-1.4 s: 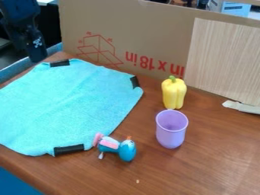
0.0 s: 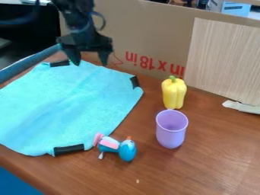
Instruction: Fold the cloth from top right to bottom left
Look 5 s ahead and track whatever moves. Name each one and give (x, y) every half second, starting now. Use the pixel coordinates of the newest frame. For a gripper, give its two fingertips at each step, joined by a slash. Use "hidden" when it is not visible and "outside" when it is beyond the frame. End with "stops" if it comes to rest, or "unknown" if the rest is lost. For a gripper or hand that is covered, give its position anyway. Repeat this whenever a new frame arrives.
turquoise cloth: (60, 105) (60, 105) (60, 105) (60, 105) (60, 105) (60, 105) (60, 107) (58, 107) (52, 108) (45, 110) (38, 110)
black robot gripper: (77, 66)/(104, 66) (93, 78)/(120, 78) (108, 86)/(135, 89) (118, 84)/(143, 82) (123, 85)/(147, 84) (125, 90)/(144, 88) (125, 90)/(136, 89) (117, 77)/(124, 75) (85, 76)/(92, 75) (49, 81)/(55, 80) (28, 84)/(32, 83)

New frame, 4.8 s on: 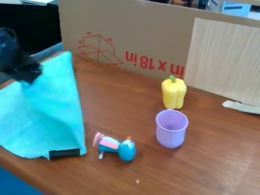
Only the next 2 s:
turquoise cloth: (41, 112) (33, 106) (24, 108) (19, 111) (18, 112)

